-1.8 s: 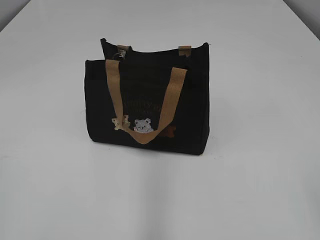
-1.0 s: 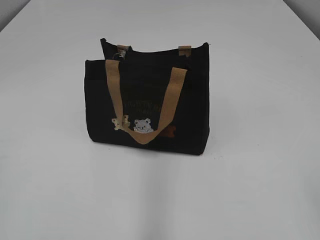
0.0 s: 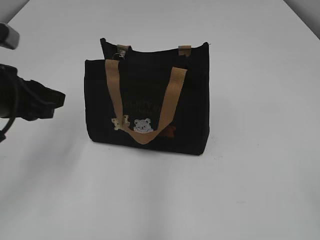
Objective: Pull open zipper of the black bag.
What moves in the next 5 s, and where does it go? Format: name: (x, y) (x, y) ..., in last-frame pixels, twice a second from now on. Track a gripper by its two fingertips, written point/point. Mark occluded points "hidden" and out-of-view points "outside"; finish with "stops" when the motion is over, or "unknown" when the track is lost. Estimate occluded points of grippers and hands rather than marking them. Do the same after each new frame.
metal zipper pull with ring: (119, 56) (119, 56) (119, 56) (119, 56) (122, 56) (123, 56) (124, 57) (124, 57) hidden hidden (152, 55)
robot's left gripper: (52, 92)/(63, 98) (67, 86)/(79, 92) (67, 75)/(77, 72) (82, 75)/(95, 85) (96, 95)/(99, 99) (99, 96)/(100, 98) stops
robot's right gripper: outside outside outside outside outside (274, 47)/(289, 51) (133, 13)/(149, 27) (124, 49)/(138, 47) (108, 42)/(116, 25) (119, 61)/(122, 51) (132, 49)/(132, 49)

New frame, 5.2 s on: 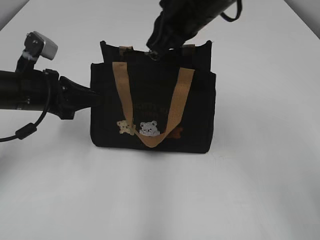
metal zipper pull with ring: (152, 55) (203, 57) (196, 59) (194, 63) stops
robot's left gripper: (99, 97)/(100, 98) (98, 97)/(99, 98) (83, 87)/(93, 93) (34, 61)/(53, 58) outside outside stops
robot's right gripper: (157, 46)/(157, 46) (206, 47)/(206, 47) (208, 53)/(224, 48) (249, 66)/(273, 64) outside outside stops

